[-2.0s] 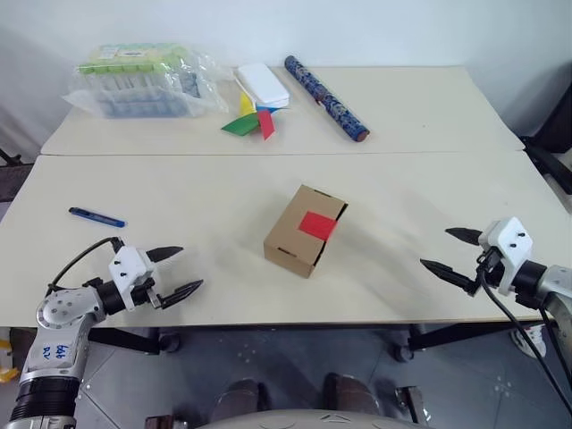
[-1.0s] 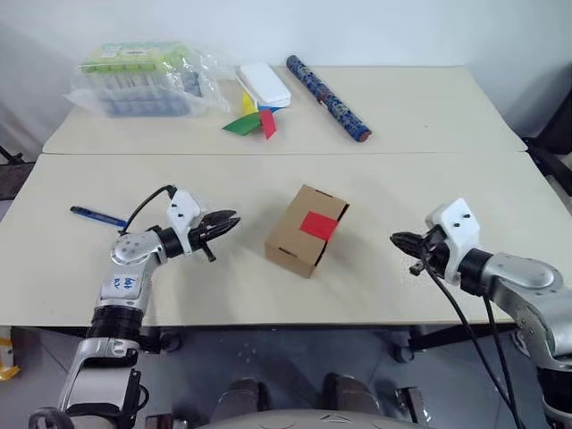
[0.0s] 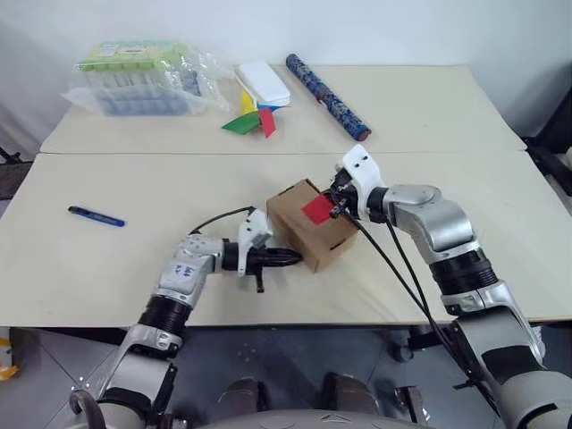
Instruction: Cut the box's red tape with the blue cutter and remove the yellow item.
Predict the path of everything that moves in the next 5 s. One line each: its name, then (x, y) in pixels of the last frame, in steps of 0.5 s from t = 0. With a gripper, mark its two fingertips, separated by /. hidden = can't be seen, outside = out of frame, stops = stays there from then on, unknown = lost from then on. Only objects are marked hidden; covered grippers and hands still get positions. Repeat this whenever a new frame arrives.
cardboard box with red tape: (312, 224) (317, 223) (316, 223) (316, 224) (319, 228) (322, 235) stops
left gripper: (301, 256)/(302, 259) (260, 236)/(261, 238) (271, 207)/(272, 210) (282, 196)/(283, 199) (284, 201)/(285, 205) (278, 206)/(280, 210) (241, 184)/(251, 191) (183, 156)/(219, 165) (97, 220)/(134, 181) (89, 229)/(128, 194) (90, 231)/(126, 197)
right gripper: (325, 192)/(324, 196) (365, 183)/(363, 186) (371, 217)/(370, 220) (364, 239)/(362, 243) (359, 244)/(357, 248) (374, 246)/(371, 250) (398, 217)/(391, 230) (358, 160)/(347, 198) (309, 156)/(304, 191) (302, 156)/(299, 191) (304, 152)/(301, 188)

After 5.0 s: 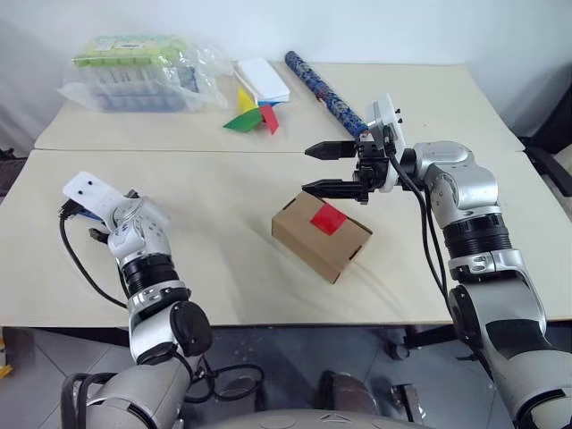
cardboard box with red tape: (320, 235) (320, 235) (320, 235) (312, 234) (314, 234) (318, 235) (328, 243) stops
blue cutter: (92, 215) (89, 217) (88, 218) (79, 222) (136, 227) (239, 235) (252, 271) (264, 299) (261, 300) (261, 302) (256, 304)
left gripper: (90, 231)/(126, 197) (89, 232)/(113, 209) (93, 227)/(102, 218) (86, 228)/(91, 223) (134, 233)/(138, 232) (223, 241)/(226, 247) (233, 269)/(232, 276) (243, 291)/(240, 299) (240, 293)/(238, 302) (238, 295)/(236, 304) (234, 297)/(231, 306)
right gripper: (304, 152)/(301, 188) (305, 153)/(302, 188) (305, 153)/(301, 188) (306, 152)/(302, 186) (315, 160)/(311, 198) (328, 176)/(324, 221) (336, 193)/(326, 239) (330, 217)/(316, 265) (302, 287)/(301, 298) (284, 303)/(283, 307) (277, 305)/(276, 310)

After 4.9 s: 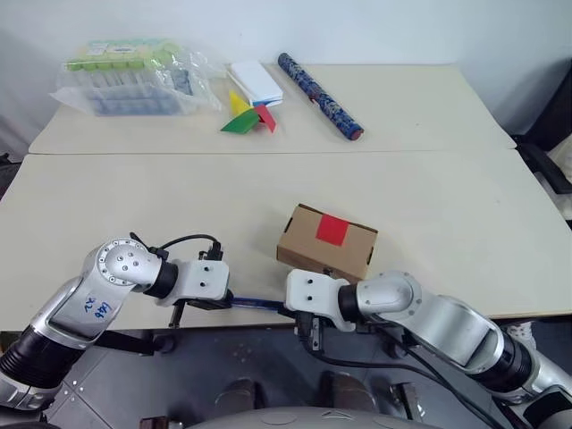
right gripper: (278, 307)/(277, 311) (274, 301)/(273, 306) (276, 311)/(275, 315) (272, 310)/(271, 315) (275, 306)/(274, 310) (278, 296)/(277, 299) (278, 304)/(277, 308) (274, 304)/(274, 309) (263, 307)/(262, 312) (258, 305)/(257, 309) (278, 301)/(277, 306)

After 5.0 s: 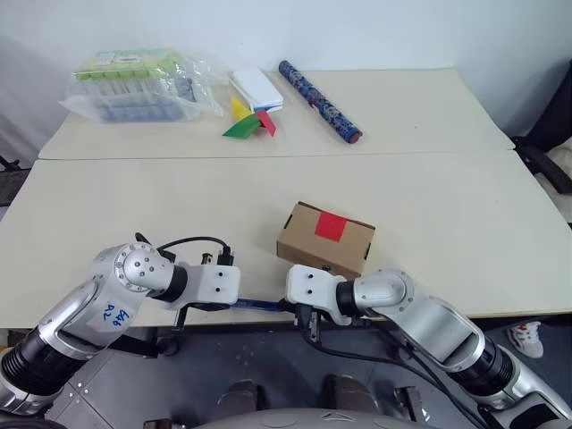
blue cutter: (256, 305) (256, 305) (256, 305) (253, 291) (248, 258) (232, 190) (260, 158) (270, 146) (270, 152) (270, 147) (290, 135)
left gripper: (236, 299)/(233, 307) (236, 299)/(233, 307) (236, 299)/(233, 307) (234, 288)/(233, 295) (230, 258)/(231, 265) (213, 194)/(217, 202) (239, 161)/(243, 171) (248, 148)/(252, 159) (248, 153)/(253, 165) (234, 150)/(245, 168) (199, 149)/(225, 183)
right gripper: (278, 301)/(277, 306) (264, 300)/(263, 304) (246, 303)/(245, 307) (256, 285)/(254, 296) (304, 237)/(298, 264) (316, 165)/(302, 195) (278, 142)/(277, 146) (269, 151)/(267, 156) (273, 149)/(272, 153) (279, 143)/(279, 147) (300, 130)/(300, 135)

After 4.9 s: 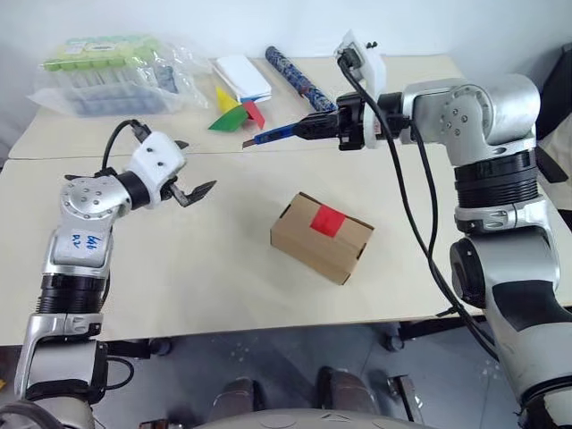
cardboard box with red tape: (321, 238) (322, 237) (323, 237) (327, 237) (329, 237) (331, 238) (333, 238) stops
blue cutter: (282, 132) (319, 147) (356, 162) (354, 180) (351, 194) (356, 197) (359, 198) (362, 201) (369, 204) (384, 210) (399, 213)
left gripper: (189, 144)/(217, 181) (239, 172)/(255, 193) (290, 199)/(294, 206) (303, 216)/(303, 220) (304, 220)/(304, 223) (305, 220)/(305, 224) (308, 221)/(307, 224) stops
right gripper: (293, 127)/(293, 131) (330, 143)/(329, 147) (366, 159)/(365, 163) (364, 177)/(363, 182) (360, 190)/(359, 195) (365, 193)/(365, 199) (367, 194)/(367, 199) (370, 196)/(370, 201) (378, 199)/(378, 204) (393, 205)/(393, 210) (410, 206)/(410, 211)

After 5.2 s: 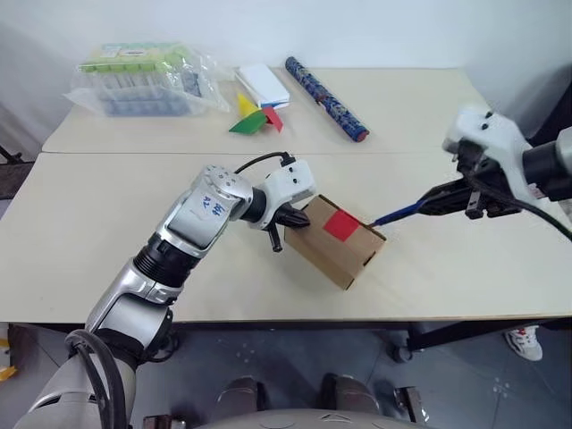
cardboard box with red tape: (335, 242) (335, 242) (334, 242) (330, 239) (321, 225) (332, 239) (330, 242) (332, 240) (321, 235) (316, 229) (309, 228)
blue cutter: (403, 212) (435, 160) (438, 228) (421, 238) (423, 240) (427, 241) (424, 239) stops
left gripper: (310, 221)/(309, 224) (310, 220)/(309, 223) (310, 220)/(309, 223) (304, 217)/(303, 221) (282, 207)/(282, 210) (270, 193)/(269, 197) (269, 238)/(267, 242) (296, 241)/(294, 245) (291, 228)/(289, 232) (288, 219)/(287, 223) (280, 217)/(278, 221)
right gripper: (416, 205)/(416, 210) (450, 156)/(450, 162) (450, 232)/(443, 237) (448, 236)/(422, 248) (437, 192)/(405, 219) (414, 187)/(406, 196) (383, 203)/(383, 207) (364, 219)/(363, 222) (348, 227)/(347, 231) (344, 227)/(344, 231) (339, 228)/(338, 231)

